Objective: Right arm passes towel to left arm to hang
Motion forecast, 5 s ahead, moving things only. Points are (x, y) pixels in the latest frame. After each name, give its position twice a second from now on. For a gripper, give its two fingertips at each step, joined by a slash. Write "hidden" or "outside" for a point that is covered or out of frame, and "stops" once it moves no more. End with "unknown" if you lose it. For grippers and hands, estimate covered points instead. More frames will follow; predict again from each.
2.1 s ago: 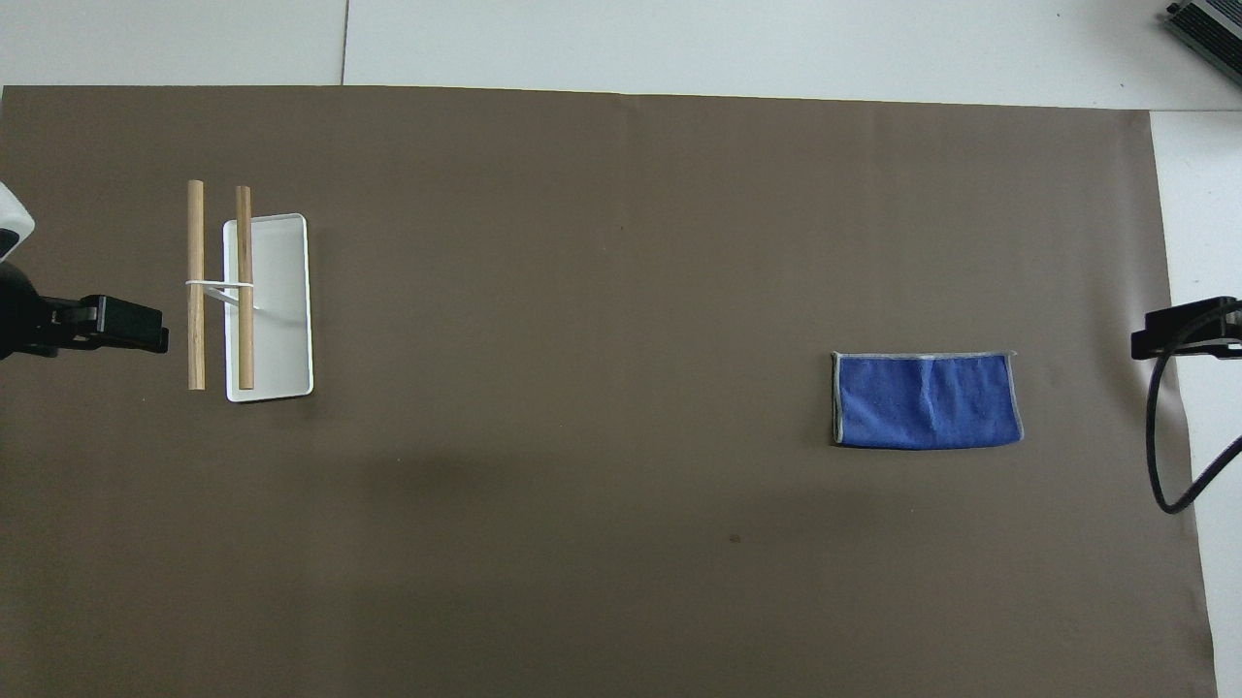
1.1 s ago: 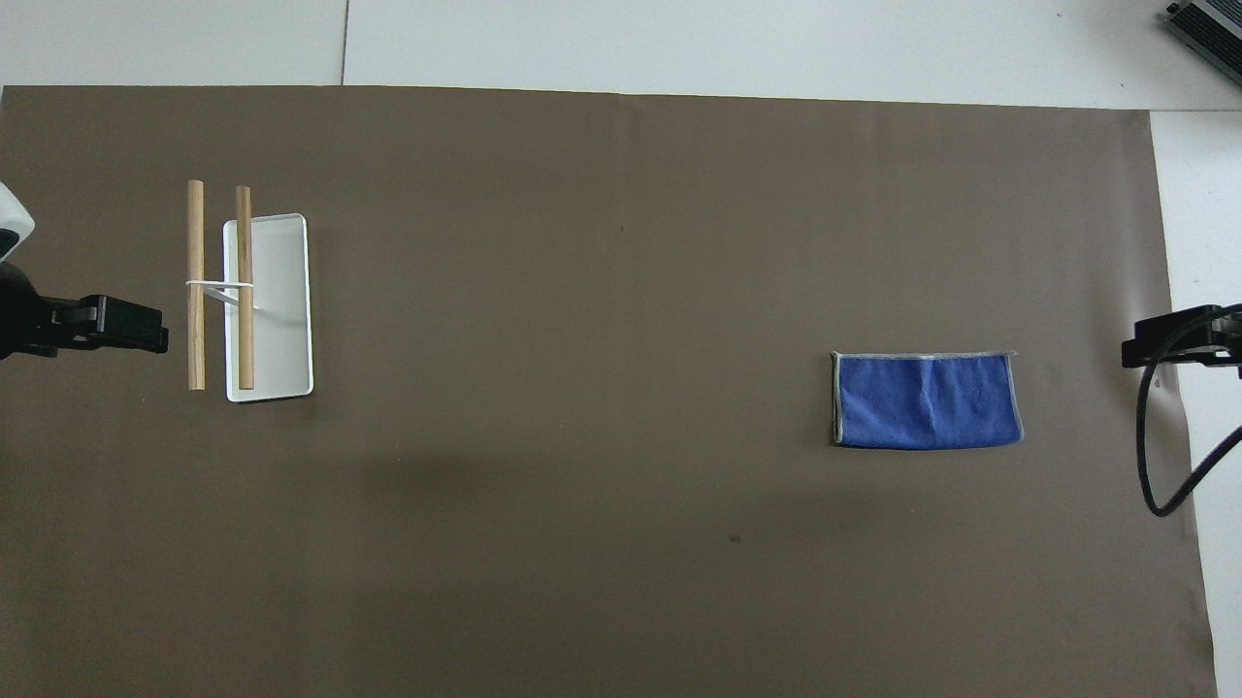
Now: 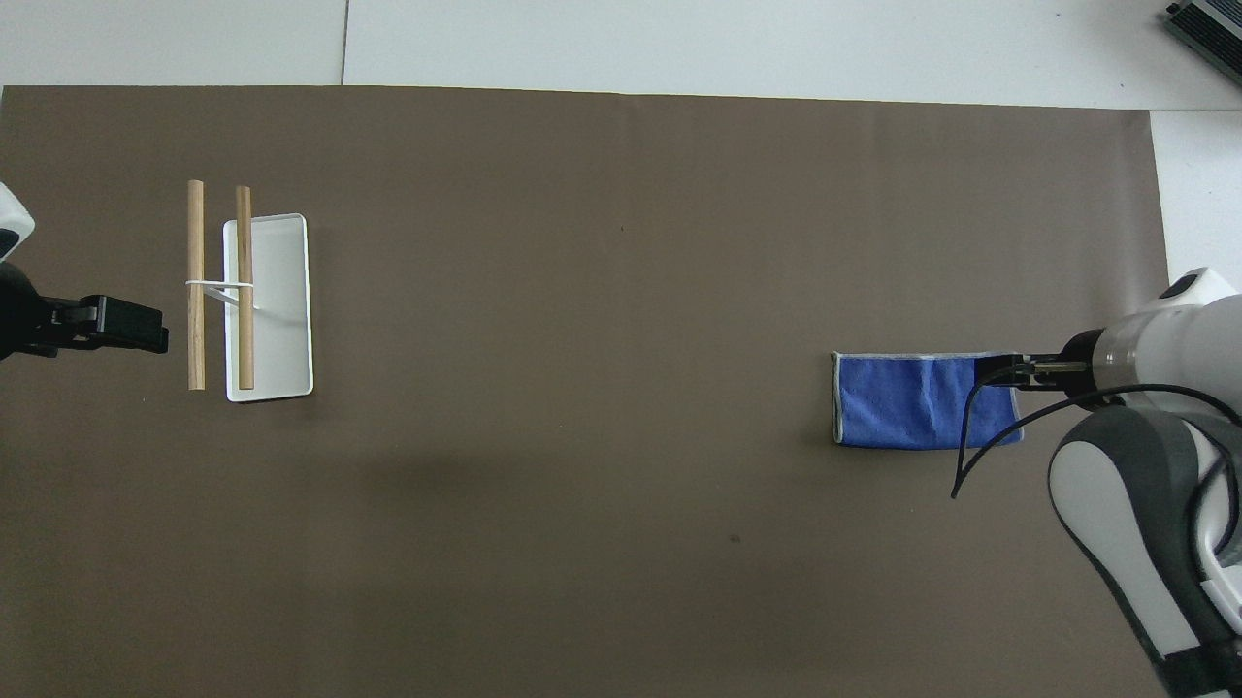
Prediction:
blue towel: (928, 399) (928, 399) (928, 399) (927, 398) (924, 394) (916, 363) (880, 321) (796, 293) (727, 263) (629, 258) (550, 276)
robot's left gripper: (155, 336)/(51, 341) (155, 336)/(51, 341) (155, 336)/(51, 341) (155, 336)/(51, 341) (155, 336)/(51, 341) (155, 336)/(51, 341) (155, 336)/(51, 341) (160, 336)/(56, 340) (188, 305)/(86, 332) (302, 244)/(236, 315) (371, 199)/(343, 294)
robot's right gripper: (1059, 378)/(979, 374) (992, 372)/(922, 378) (971, 381)/(905, 385) (965, 393)/(901, 399) (934, 391)/(920, 391) (937, 356)/(932, 356) (913, 315)/(908, 314) (825, 287)/(822, 283) (758, 246)/(757, 239) (660, 236)/(660, 228) (586, 265)/(587, 257)

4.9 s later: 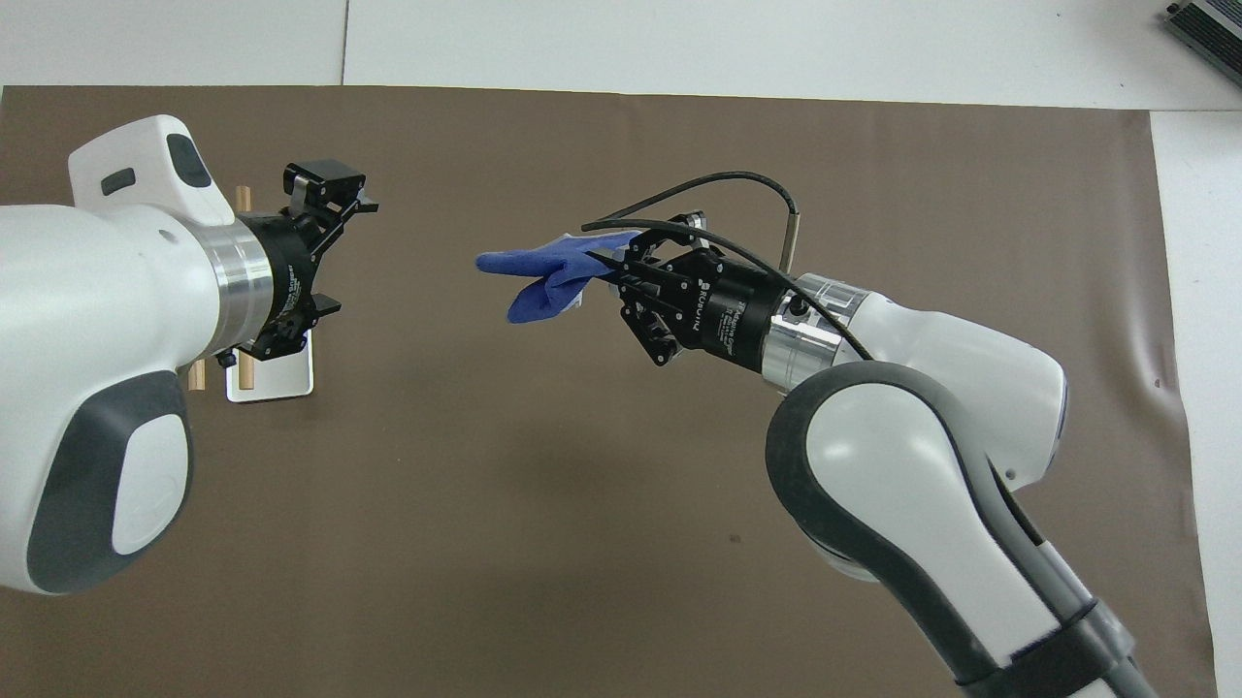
blue towel: (555, 273) (542, 281) (542, 281) (539, 283) (538, 283) (536, 287) (481, 301) (382, 290) (276, 287) (212, 293) (202, 291)
robot's left gripper: (361, 201)/(326, 293) (412, 212)/(399, 305) (448, 217)/(446, 312) (475, 215)/(477, 305) (481, 239)/(485, 276) (478, 258)/(479, 260) (457, 250)/(458, 252) (333, 219)/(333, 221) (208, 223)/(208, 225) (108, 216)/(107, 218) (87, 213)/(86, 215)
robot's right gripper: (591, 261)/(592, 254) (576, 270)/(577, 263) (574, 270)/(575, 263) (567, 273)/(568, 266) (567, 273)/(569, 266) (568, 274)/(569, 267) (610, 299)/(612, 228) (733, 286)/(693, 230) (902, 293)/(829, 274) (1018, 292)/(931, 269) (1147, 304)/(1045, 280)

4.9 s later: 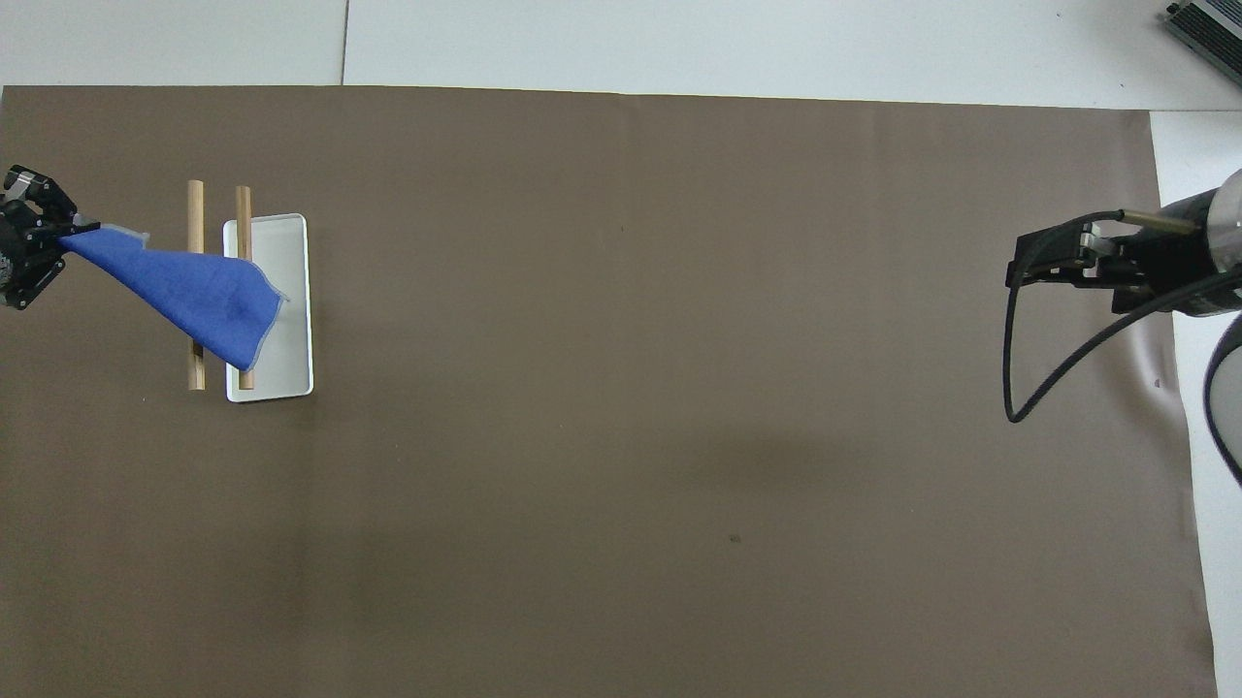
blue towel: (198, 295) (219, 277) (219, 222) (226, 210) (236, 229) (229, 240) (225, 250) (229, 263) stops
robot's left gripper: (82, 219)/(82, 221) (122, 186)/(122, 187) (126, 135)/(125, 137) (145, 120)/(145, 121) (152, 146)/(152, 148) (133, 183)/(132, 185) (117, 233)/(116, 235) (144, 289)/(143, 291) (152, 297)/(147, 311) (112, 268)/(97, 324) (40, 203)/(35, 272)
robot's right gripper: (1114, 299)/(1015, 275) outside/(1148, 309) outside/(1131, 322) (1228, 364)/(1116, 346) (1204, 364)/(1091, 352) stops

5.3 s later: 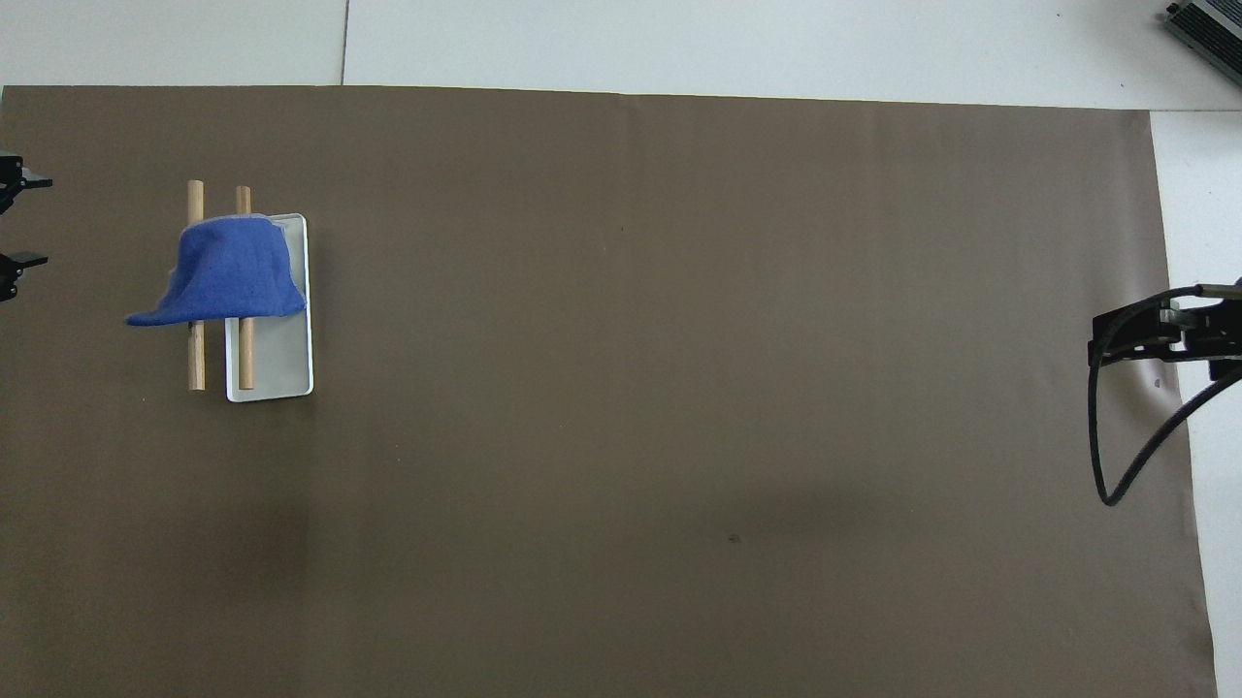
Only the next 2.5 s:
robot's left gripper: (34, 176)/(31, 247) (105, 165)/(89, 245) (197, 253)/(146, 323) (187, 332)/(98, 374) (111, 322)/outside (95, 308)/outside

